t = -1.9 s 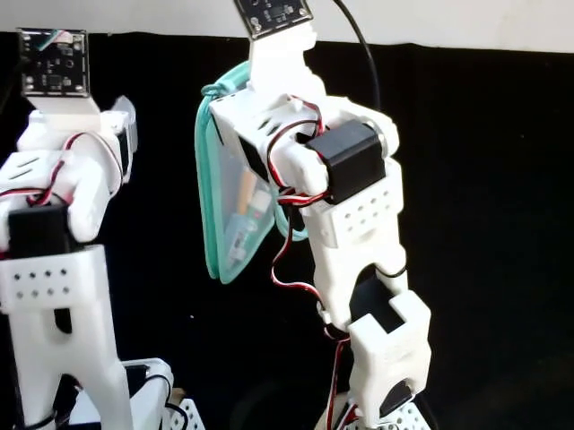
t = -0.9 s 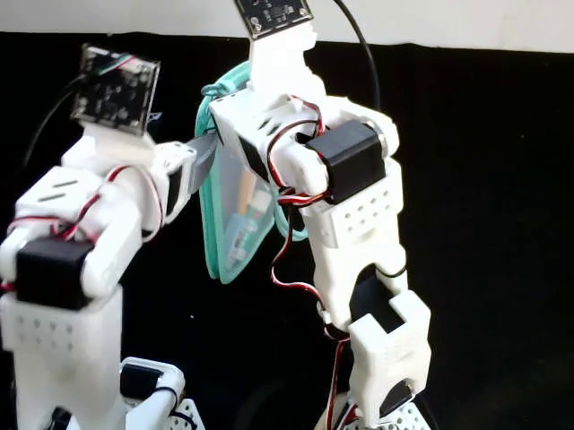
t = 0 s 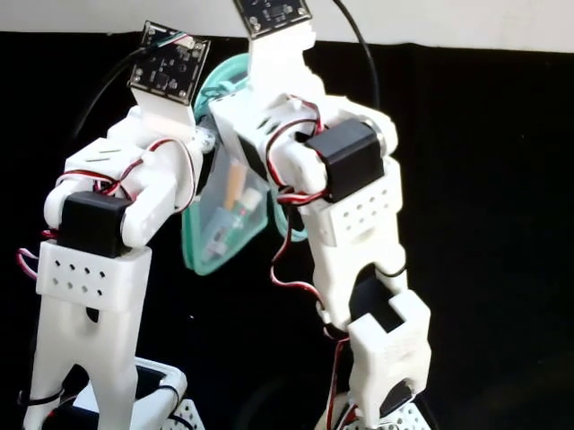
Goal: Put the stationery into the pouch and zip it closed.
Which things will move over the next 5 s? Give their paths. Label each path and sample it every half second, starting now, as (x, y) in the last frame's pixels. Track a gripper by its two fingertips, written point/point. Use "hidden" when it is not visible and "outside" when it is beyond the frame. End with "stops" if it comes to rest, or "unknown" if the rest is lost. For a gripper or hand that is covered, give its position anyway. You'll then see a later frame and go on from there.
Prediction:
clear pouch with mint green trim: (229, 164) (261, 136) (284, 118) (293, 115) (302, 112) (283, 116) (277, 119) (274, 121) (273, 121) (270, 122) (265, 126)
left gripper: (202, 118)/(208, 120) (177, 146)/(184, 147) (161, 162)/(168, 164) (157, 161)/(164, 163) (153, 160)/(161, 162) (181, 150)/(188, 151) (196, 129)/(230, 138) (207, 113)/(254, 124) (218, 108)/(258, 121) (230, 111)/(264, 128) (231, 111)/(254, 122)
right gripper: (231, 92)/(237, 89) (320, 47)/(326, 44) (365, 24)/(372, 21) (344, 33)/(351, 31) (323, 43)/(330, 40) (278, 62)/(285, 58) (265, 68)/(272, 64) (257, 72)/(264, 68) (257, 72)/(264, 68) (260, 68)/(267, 64) (269, 57)/(276, 53)

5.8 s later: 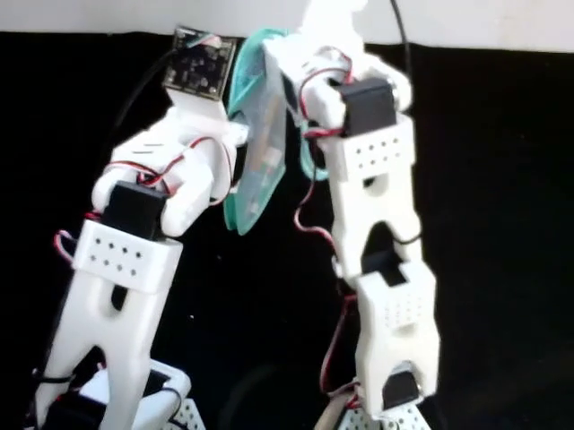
clear pouch with mint green trim: (256, 131) (297, 102) (320, 81) (290, 94) (251, 119) (224, 137) (214, 144) (210, 146) (208, 145) (206, 145) (196, 142)
left gripper: (233, 112)/(239, 114) (209, 131)/(216, 133) (203, 146)/(209, 147) (182, 139)/(196, 142) (147, 128)/(174, 133) (127, 120)/(165, 126) (130, 117)/(174, 124) (140, 114)/(187, 133) (150, 103)/(197, 125) (169, 96)/(198, 109) (178, 99)/(189, 104)
right gripper: (284, 40)/(291, 37) (340, 26)/(347, 24) (368, 10)/(375, 8) (313, 15)/(320, 12) (248, 31)/(255, 28) (205, 46)/(211, 43) (194, 58)/(200, 55) (192, 61)/(198, 57) (192, 61)/(198, 57) (193, 62)/(199, 58) (197, 63)/(204, 59)

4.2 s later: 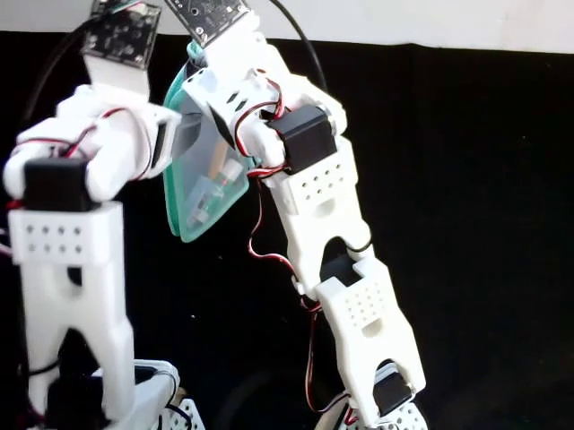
clear pouch with mint green trim: (207, 145) (205, 144) (190, 141) (188, 135) (165, 136) (147, 133) (141, 125) (135, 116) (199, 163) (212, 233) (212, 233)
left gripper: (154, 95)/(201, 115) (179, 97)/(196, 105) (178, 100)/(184, 104) (173, 108)/(180, 112) (130, 121)/(137, 124) (119, 121)/(126, 124) (136, 116)/(143, 119) (152, 111)/(160, 115) (229, 163)/(235, 167) (222, 154)/(285, 176) (172, 101)/(204, 111)
right gripper: (192, 61)/(198, 57) (194, 63)/(200, 59) (200, 63)/(206, 59) (244, 40)/(249, 35) (338, 18)/(357, 10) (366, 37)/(393, 28) (354, 66)/(378, 59) (341, 95)/(363, 90) (341, 98)/(363, 92) (327, 84)/(352, 76) (308, 63)/(328, 55)

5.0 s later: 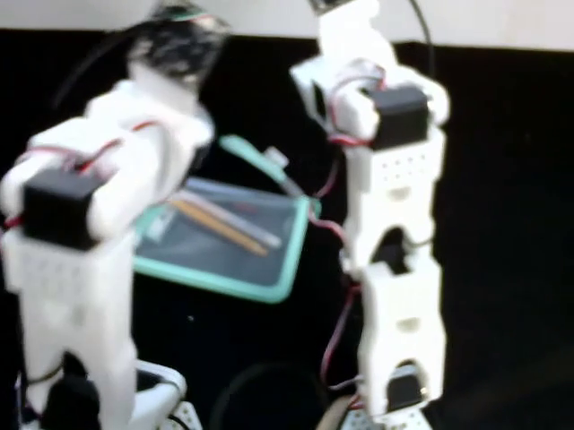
left gripper: (172, 101)/(204, 111) (66, 132)/(76, 133) (37, 222)/(46, 223) (43, 288)/(51, 287) (75, 276)/(83, 276) (125, 240)/(132, 240) (140, 238)/(147, 239) (125, 269)/(132, 269) (128, 306)/(135, 305) stops
right gripper: (308, 63)/(328, 55) (327, 30)/(335, 28) (351, 149)/(359, 145) (394, 207)/(402, 205) (414, 233)/(422, 233) (391, 234)/(399, 233) (374, 244)/(381, 242) (369, 270)/(376, 268) (376, 307)/(383, 305) (380, 307)/(387, 305) (385, 306)/(392, 305)

